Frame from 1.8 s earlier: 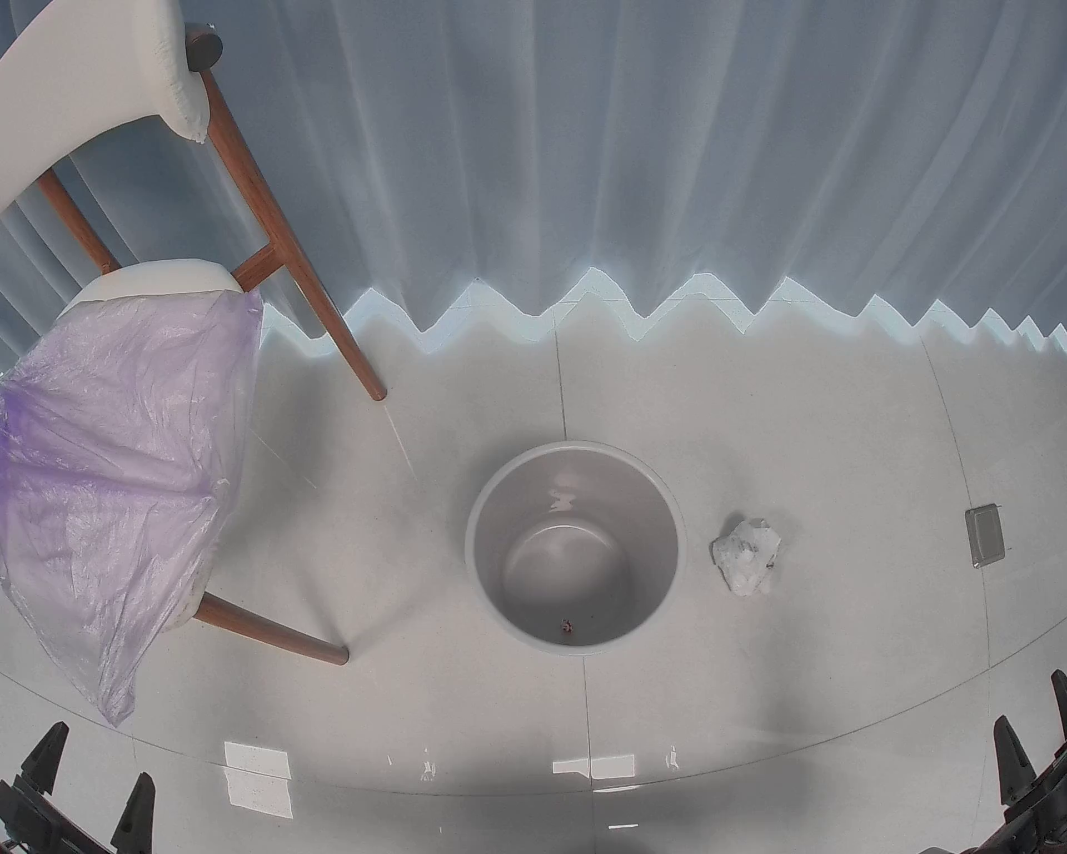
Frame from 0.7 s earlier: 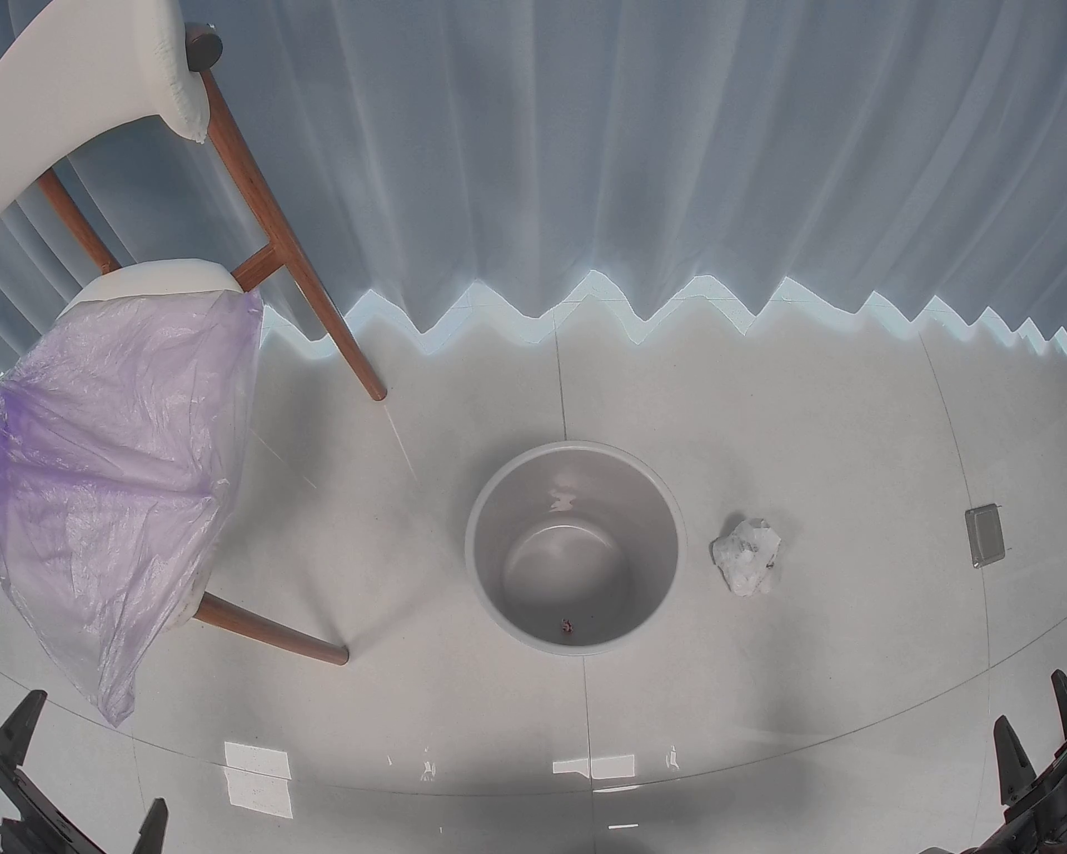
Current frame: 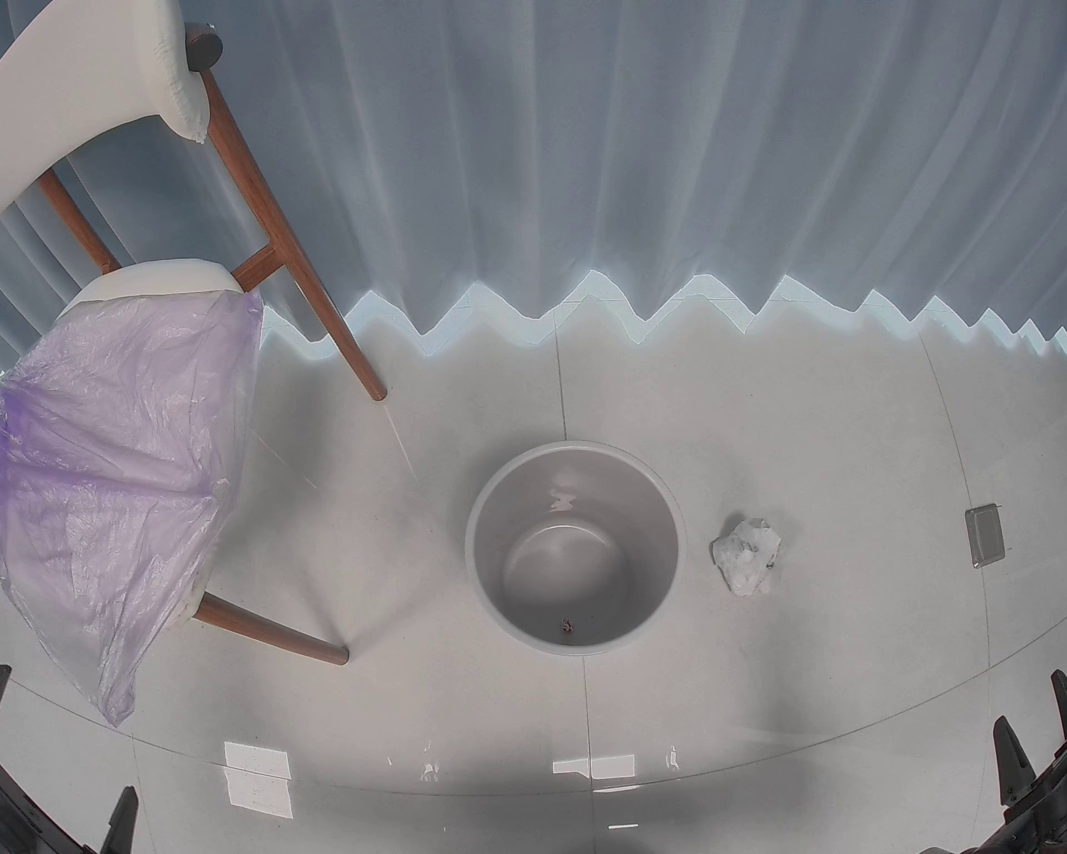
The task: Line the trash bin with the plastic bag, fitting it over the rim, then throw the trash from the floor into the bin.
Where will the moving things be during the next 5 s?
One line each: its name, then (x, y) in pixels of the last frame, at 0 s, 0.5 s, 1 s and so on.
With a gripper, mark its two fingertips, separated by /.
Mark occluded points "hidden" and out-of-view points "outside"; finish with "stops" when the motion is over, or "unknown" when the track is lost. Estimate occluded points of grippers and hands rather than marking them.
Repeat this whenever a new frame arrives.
robot's left gripper: (11, 668)/(130, 785) (14, 615)/(119, 729) (47, 576)/(144, 708) (65, 538)/(157, 679) (77, 488)/(167, 632) (128, 476)/(225, 621) (111, 463)/(217, 570) (142, 491)/(260, 561) (152, 501)/(256, 579) (167, 453)/(261, 530) (176, 428)/(262, 501)

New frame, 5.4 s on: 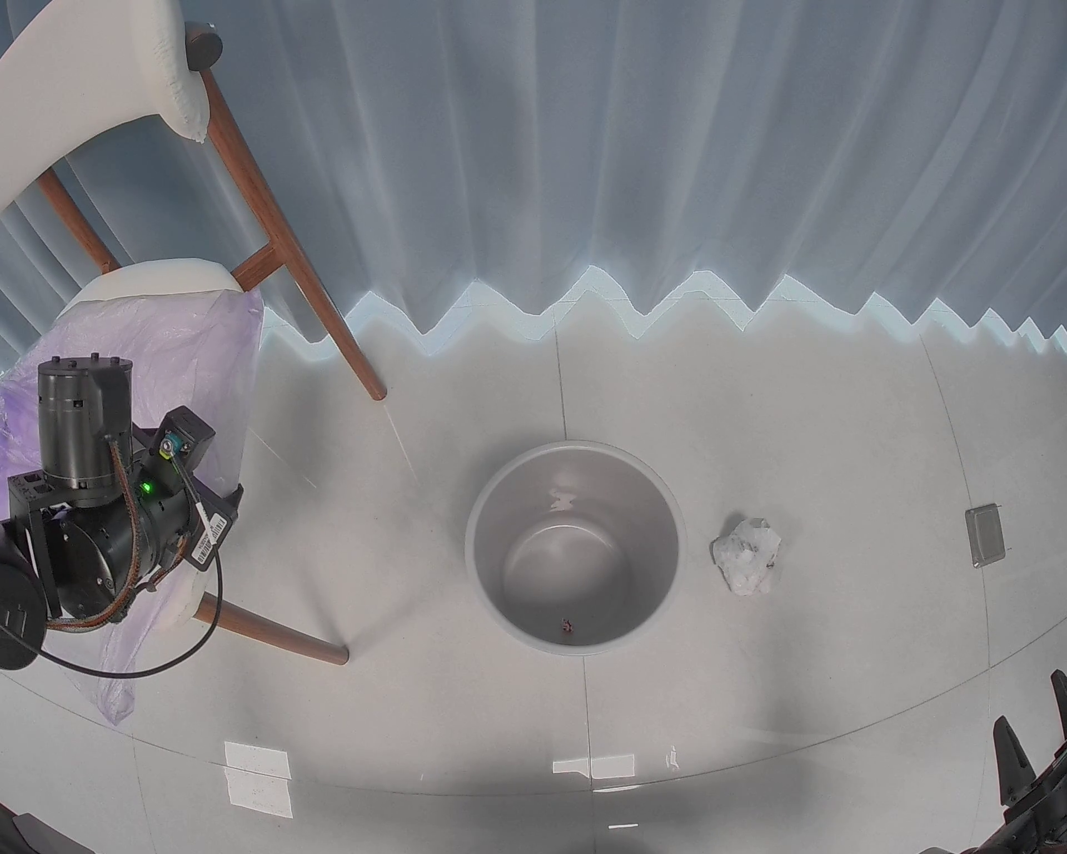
purple plastic bag: (120, 472) (124, 471) (131, 475) (147, 472) (179, 451) (233, 421) (314, 424) (405, 438) (499, 461) (532, 485) (534, 505)
robot's left gripper: (177, 442)/(236, 491) (208, 464)/(213, 467) (216, 458)/(221, 461) (222, 457)/(226, 458) (254, 367)/(258, 368) (326, 298)/(329, 299) (436, 306)/(438, 308) (564, 369)/(568, 374) (663, 349)/(668, 353) (623, 369)/(628, 373) (607, 420)/(612, 424)

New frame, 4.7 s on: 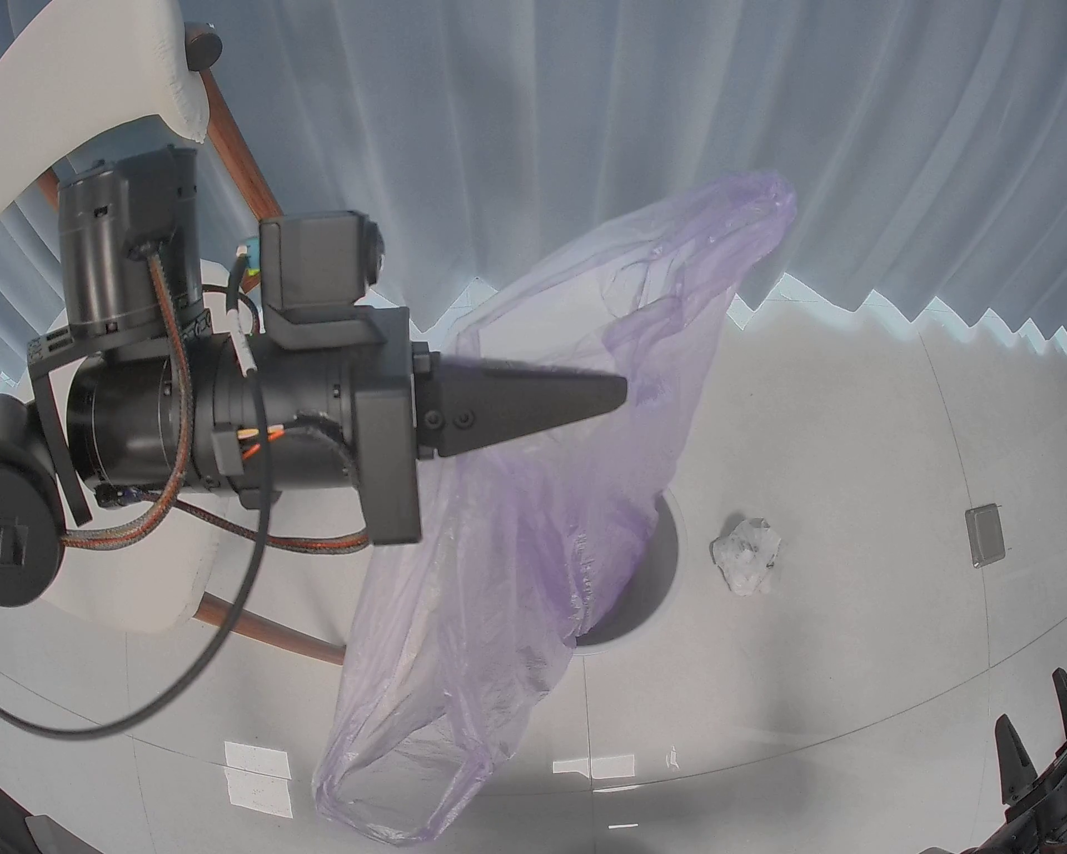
purple plastic bag: (540, 495) (530, 512) (500, 537) (485, 557) (487, 593) (505, 610) (554, 630) (559, 655) stops
robot's left gripper: (617, 392)/(621, 396) (587, 417)/(591, 421) (550, 427)/(555, 430) (528, 403)/(533, 406) (547, 446)/(552, 450) (571, 561)/(576, 566) (680, 620)/(685, 625) (622, 650)/(626, 655) (631, 655)/(635, 660) (635, 648)/(639, 652) (607, 645)/(610, 648)

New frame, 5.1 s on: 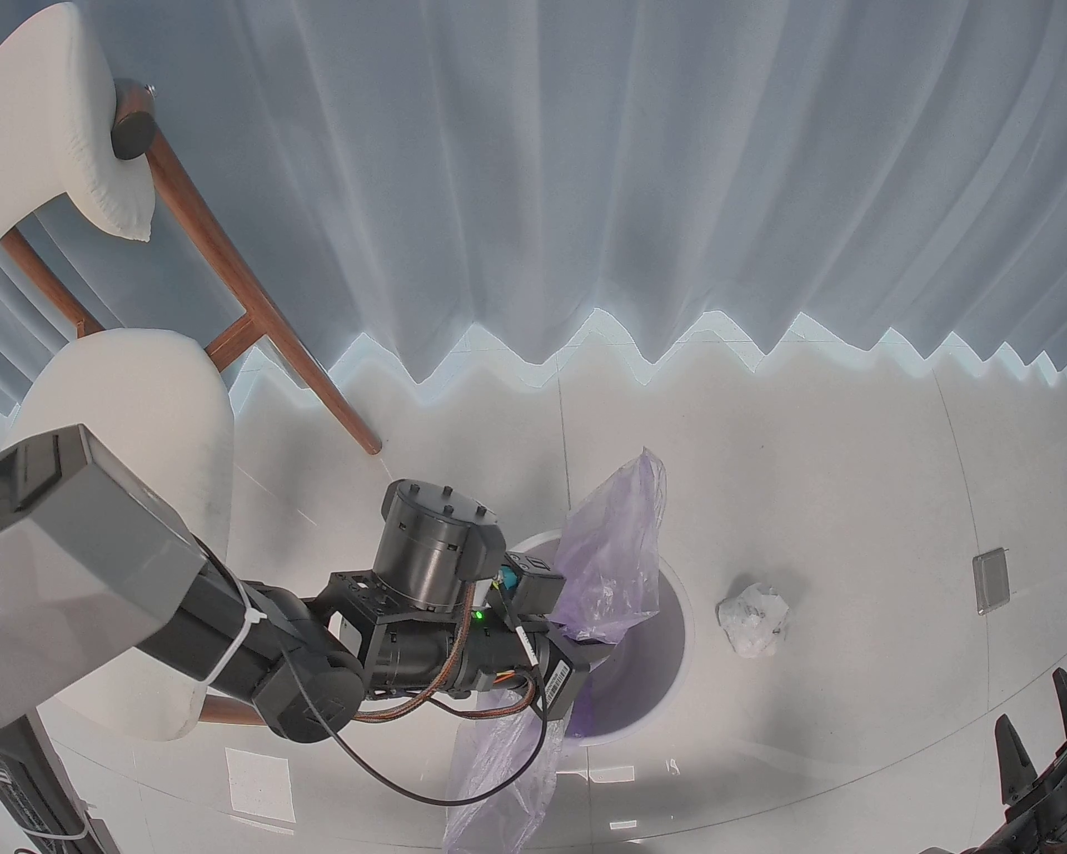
purple plastic bag: (557, 652) (568, 654) (573, 661) (574, 662) (572, 665) (571, 667) (573, 669) (573, 668) (579, 669) (589, 669) (596, 668)
robot's left gripper: (607, 643)/(611, 646) (621, 655)/(624, 658) (619, 677)/(621, 681) (617, 685)/(619, 689) (622, 686)/(624, 690) (635, 697)/(637, 702) (639, 703)/(641, 708) (638, 693)/(640, 698) (637, 690)/(640, 695) (618, 648)/(660, 708) (551, 640)/(614, 724)
robot's right gripper: (999, 724)/(1051, 679) (1029, 700)/outside (968, 639)/(992, 635) (836, 672)/(887, 672) (743, 666)/(809, 660) (687, 637)/(762, 636) (658, 584)/(739, 592) (668, 563)/(750, 577) (696, 557)/(720, 561) (728, 554)/(733, 555) (737, 564)/(741, 565)

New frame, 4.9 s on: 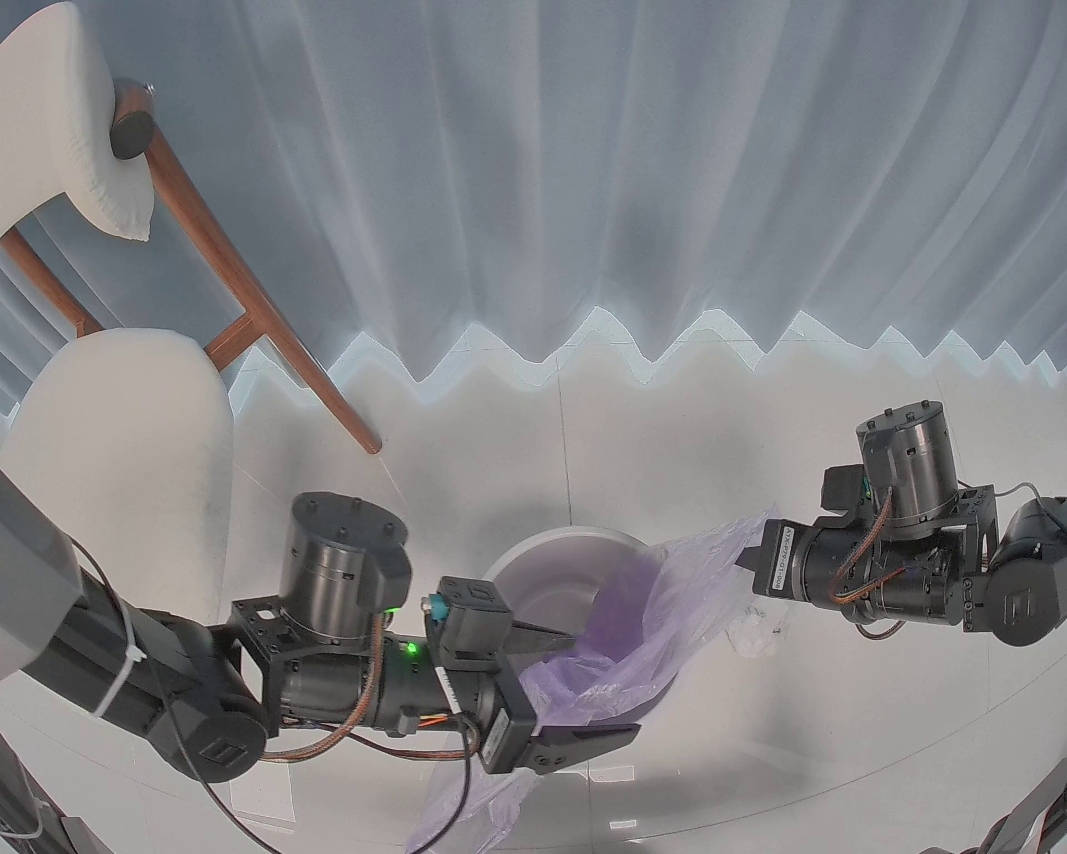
purple plastic bag: (595, 667) (597, 671) (598, 669) (600, 667) (600, 667) (600, 667) (600, 656) (619, 652) (625, 659) (619, 652) (625, 660)
robot's left gripper: (573, 645)/(634, 731) (494, 685)/(552, 776) (445, 718)/(505, 806) (439, 728)/(498, 812) (433, 742)/(492, 820) (410, 740)/(473, 812) (441, 772)/(444, 775) (467, 739)/(470, 742) (472, 717)/(476, 719) (465, 693)/(469, 694) (470, 677)/(474, 678)
robot's right gripper: (736, 564)/(740, 565) (744, 561)/(749, 561) (749, 554)/(754, 555) (752, 552)/(757, 553) (753, 549)/(757, 550) (754, 550)/(759, 552) (751, 530)/(755, 531) (757, 514)/(761, 514) (761, 513)/(765, 514) (762, 510)/(766, 510) (774, 551)/(778, 551)

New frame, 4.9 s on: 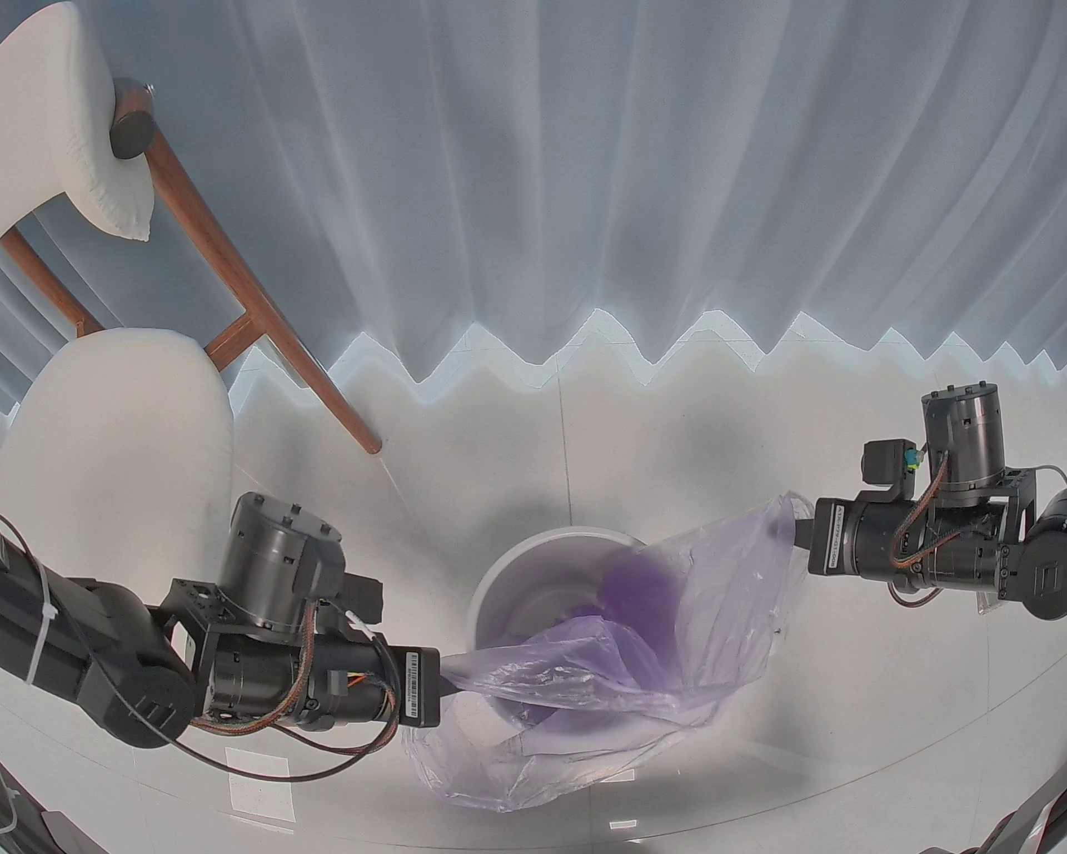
purple plastic bag: (622, 659) (637, 664) (630, 639) (590, 600) (585, 562) (583, 574) (582, 585) (580, 597) (582, 602) stops
robot's left gripper: (463, 684)/(467, 684) (533, 653)/(538, 653) (540, 614)/(544, 613) (453, 583)/(457, 581) (422, 590)/(426, 588) (417, 603)/(420, 601) (418, 622)/(422, 620) (419, 649)/(422, 648) (426, 658)/(430, 656) (394, 668)/(466, 641) (379, 676)/(452, 650)
robot's right gripper: (771, 538)/(775, 538) (760, 576)/(764, 576) (719, 520)/(723, 521) (716, 482)/(720, 482) (744, 478)/(748, 479) (740, 493)/(743, 493) (724, 510)/(727, 510) (719, 533)/(722, 533) (719, 555)/(722, 556) (695, 524)/(755, 545) (683, 469)/(744, 515)

